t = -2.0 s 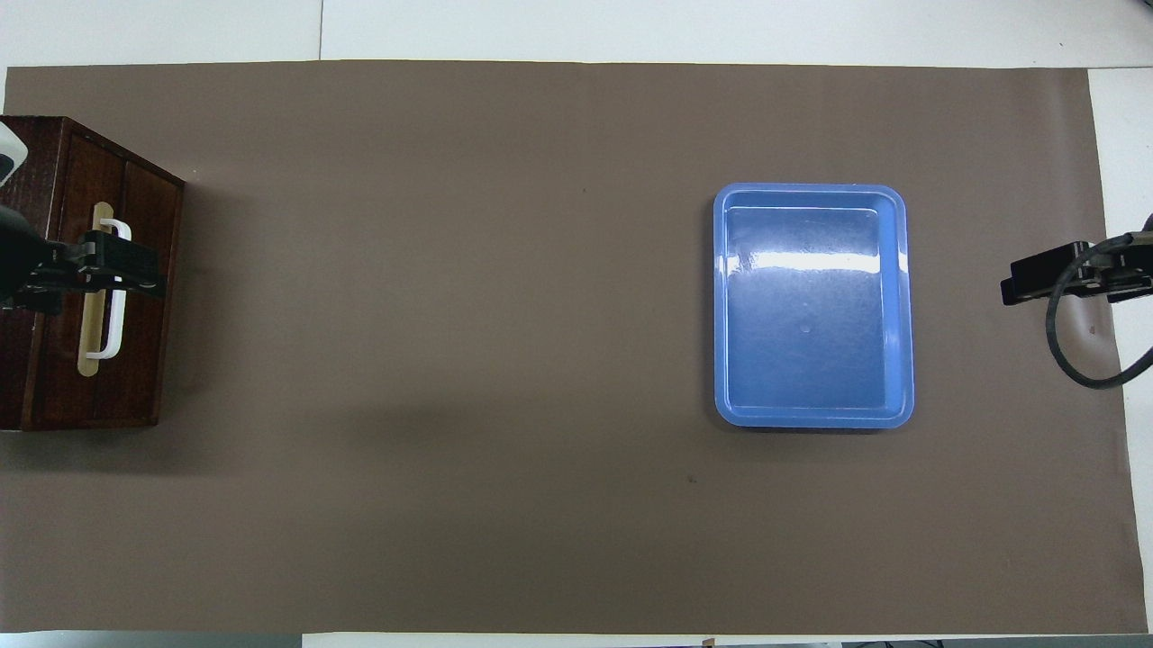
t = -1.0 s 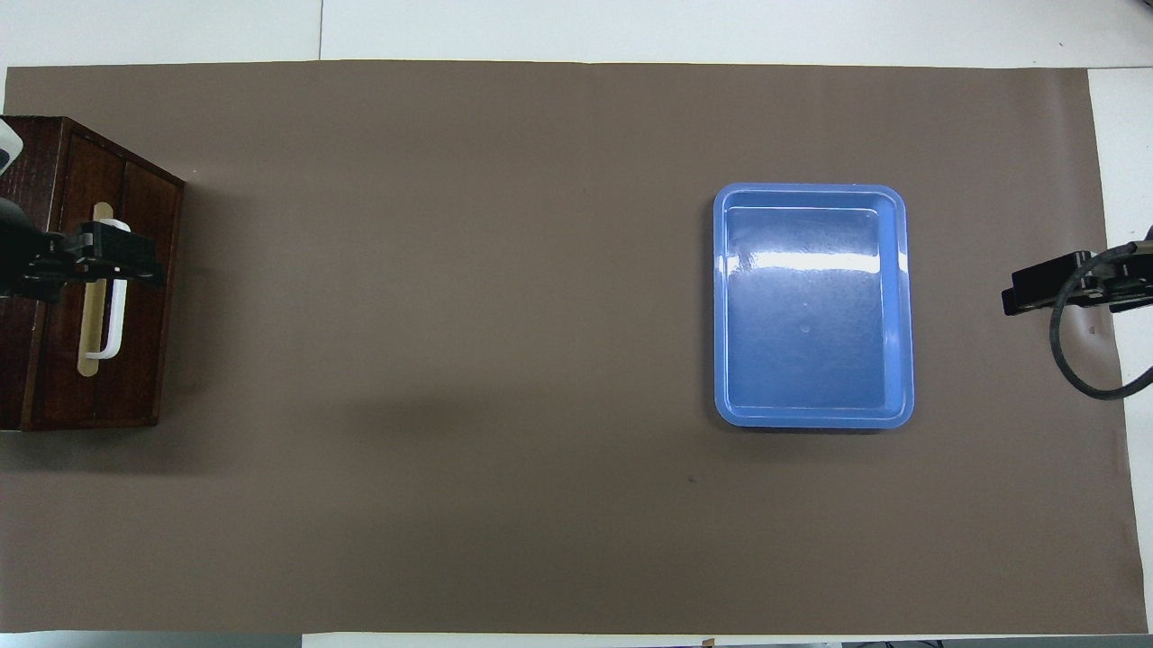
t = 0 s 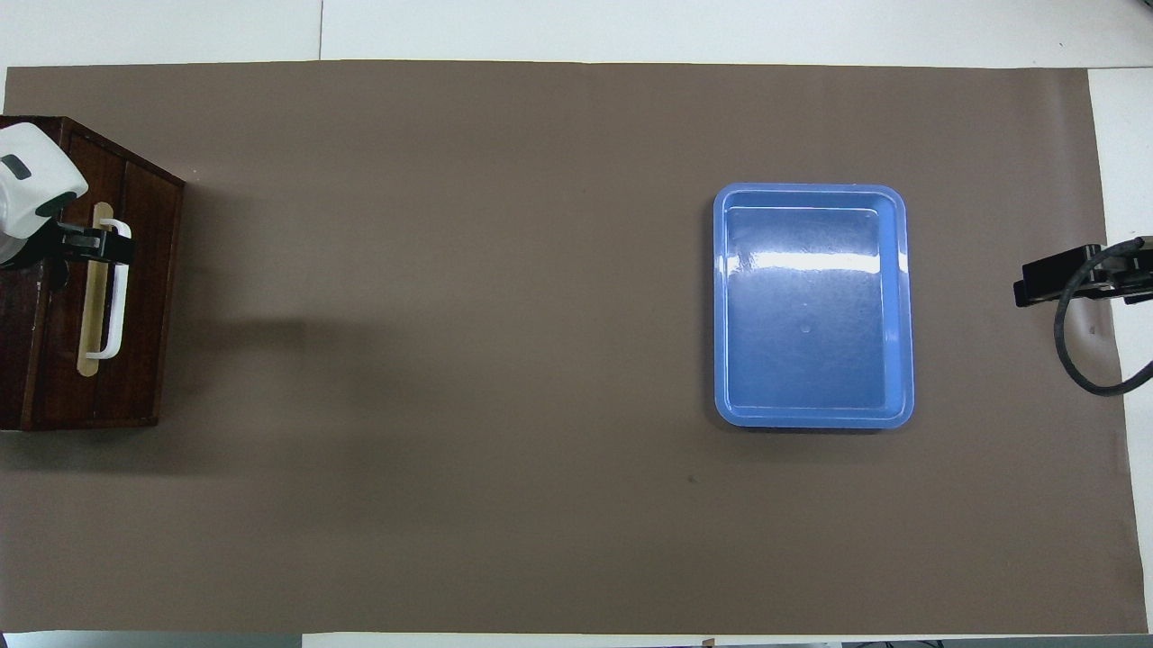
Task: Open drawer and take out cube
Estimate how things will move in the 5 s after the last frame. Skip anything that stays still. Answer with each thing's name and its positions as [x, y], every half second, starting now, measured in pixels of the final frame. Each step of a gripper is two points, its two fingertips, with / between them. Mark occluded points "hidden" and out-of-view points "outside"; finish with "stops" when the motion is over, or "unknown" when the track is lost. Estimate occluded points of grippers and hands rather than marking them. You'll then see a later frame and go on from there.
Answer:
wooden drawer with white handle: [104, 284] [104, 284] [104, 284] [104, 284] [111, 284] [124, 283] [136, 283] stops
robot's left gripper: [112, 252]/[17, 241] [198, 252]/[110, 239] [187, 263]/[103, 248] [185, 276]/[102, 259] [227, 267]/[147, 253] [297, 273]/[221, 261] [328, 274]/[252, 267] [325, 239]/[245, 241] [172, 187]/[95, 233] [106, 212]/[86, 290] [117, 256]/[121, 328]

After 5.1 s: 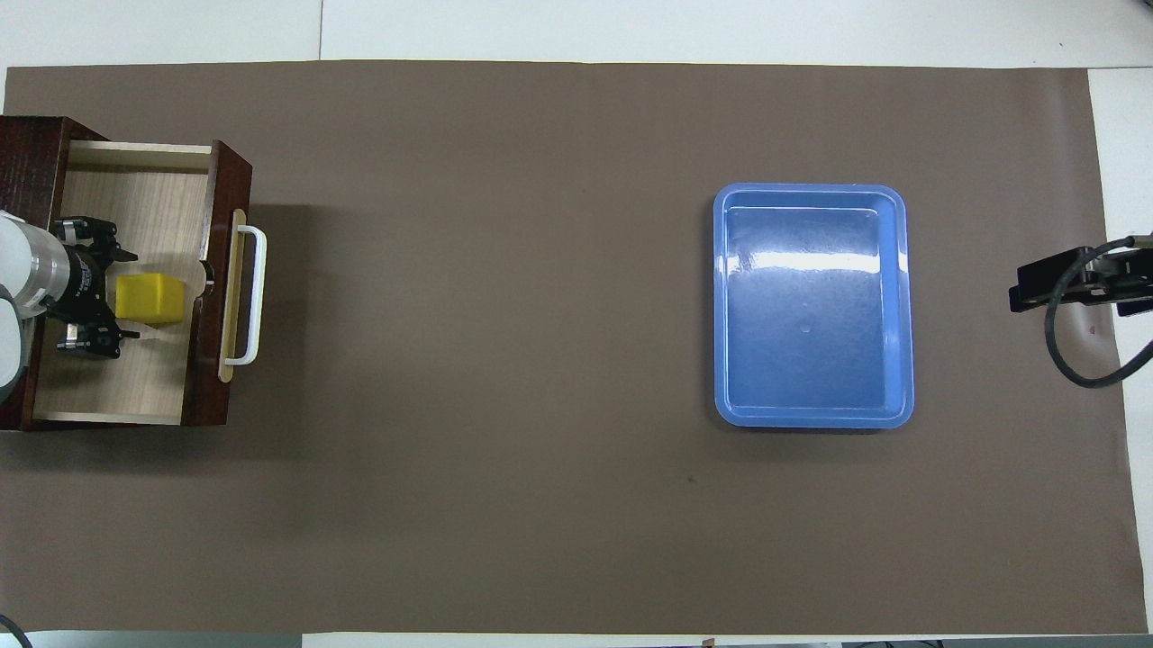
yellow cube: [151, 299] [151, 298] [160, 264] [229, 234] [356, 265] [421, 299] [457, 325] [464, 328] [461, 327] [458, 325] [459, 309]
robot's left gripper: [123, 259]/[126, 331] [131, 264]/[134, 324] [123, 237]/[126, 283] [231, 213]/[241, 261] [328, 248]/[340, 293] [406, 283]/[416, 328] [440, 307]/[447, 350] [438, 310]/[446, 353] [435, 309]/[443, 352] [433, 307]/[440, 351] [406, 279]/[422, 354]
robot's right gripper: [1121, 301]/[1020, 299] [945, 357]/[861, 322] [773, 379]/[719, 314] [619, 389]/[590, 316] [574, 397]/[555, 324] [518, 379]/[500, 308] [481, 363]/[471, 287] [466, 377]/[457, 303] [463, 364]/[457, 308] [458, 352]/[454, 308] [463, 335]/[459, 291]

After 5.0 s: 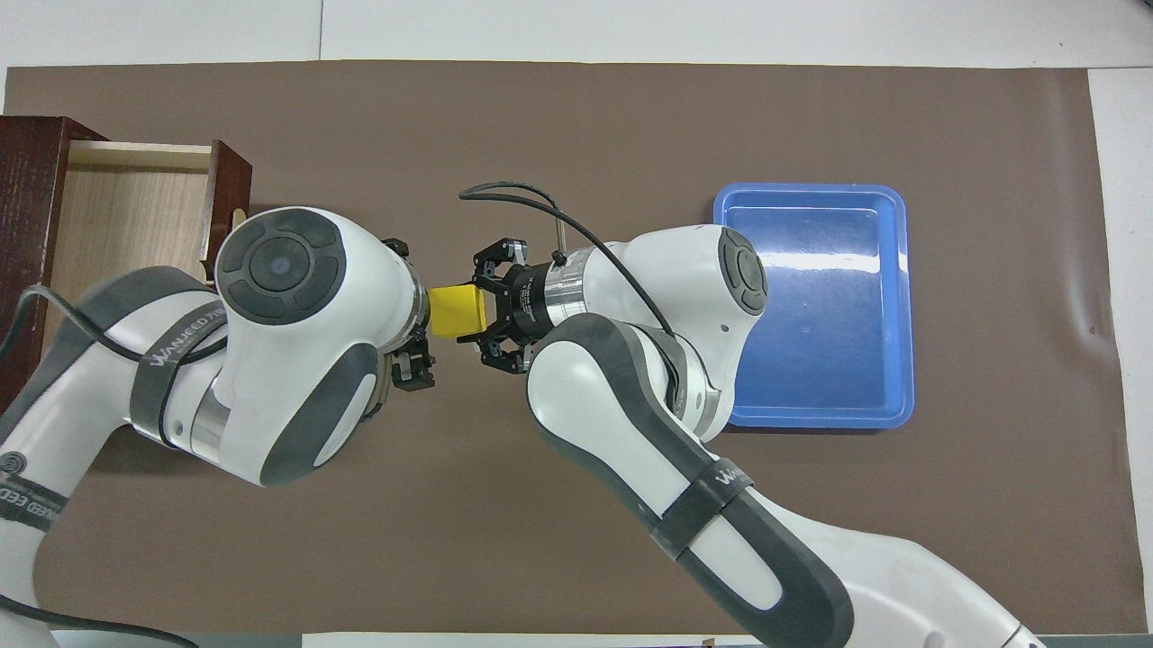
wooden drawer with white handle: [141, 283] [140, 283] [131, 282] [110, 281] stops
yellow cube: [456, 311] [568, 258] [713, 224] [777, 268] [790, 275] [788, 272] stops
robot's left gripper: [413, 283]/[429, 357] [289, 244]/[302, 319] [213, 240]/[216, 314] [104, 238]/[102, 314] [75, 239]/[74, 315] [70, 238]/[54, 314] [69, 246]/outside [154, 309]/[56, 333] [162, 319]/[64, 325] [141, 310]/[43, 317] [148, 310]/[50, 316]
robot's right gripper: [462, 336]/[458, 292] [567, 272]/[568, 229] [715, 245]/[717, 204] [769, 293]/[766, 255] [782, 298]/[780, 262] [778, 291]/[777, 255] [775, 290]/[773, 254] [775, 305]/[771, 244] [790, 286]/[786, 216] [925, 312]/[870, 242] [1097, 287]/[994, 292]

